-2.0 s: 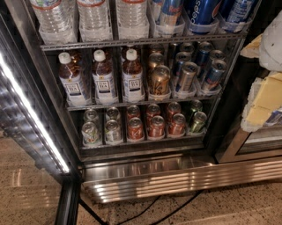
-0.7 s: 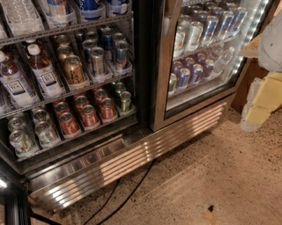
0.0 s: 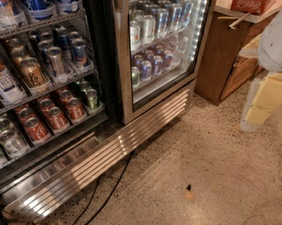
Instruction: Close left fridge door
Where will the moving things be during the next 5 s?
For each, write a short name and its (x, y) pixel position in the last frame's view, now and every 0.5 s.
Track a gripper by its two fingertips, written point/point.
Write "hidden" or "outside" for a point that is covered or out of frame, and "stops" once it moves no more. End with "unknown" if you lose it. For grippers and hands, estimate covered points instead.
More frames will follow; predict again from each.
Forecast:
steel-framed glass fridge door: (1, 218) (7, 206) (12, 198) (18, 191) (23, 186) (28, 179) (44, 134) (67, 90) (93, 81) (111, 75) (113, 73)

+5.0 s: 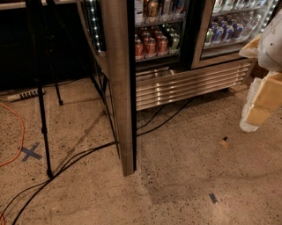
robot gripper with yellow padded fingers: (240, 53)/(247, 129) (237, 68)/(240, 116) (234, 86)/(238, 97) (235, 88)/(237, 95) (234, 89)/(237, 94) (224, 88)/(226, 93) (207, 91)/(211, 96) (190, 96)/(194, 102) (176, 102)/(178, 108) (164, 103)/(165, 108) (149, 104)/(149, 109)

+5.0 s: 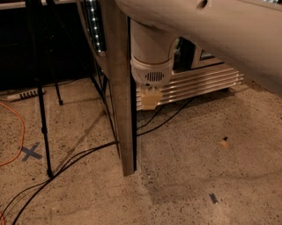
steel-framed glass fridge door: (113, 73) (113, 73) (113, 73) (159, 76) (175, 77) (175, 77) (175, 77) (172, 69) (136, 67) (152, 75) (145, 76)
robot gripper with yellow padded fingers: (149, 104)/(149, 109) (140, 107)/(140, 112) (138, 110)/(138, 115) (135, 115)/(134, 120) (133, 113)/(132, 117) (132, 107)/(131, 111) (126, 78)/(126, 82) (128, 77)/(128, 81) stops

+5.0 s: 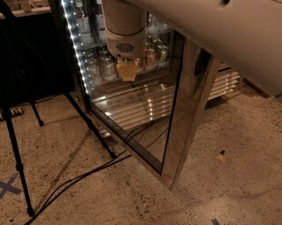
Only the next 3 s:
steel-framed glass fridge door: (145, 76) (129, 76) (123, 77) (117, 77) (109, 77) (100, 81) (92, 86)

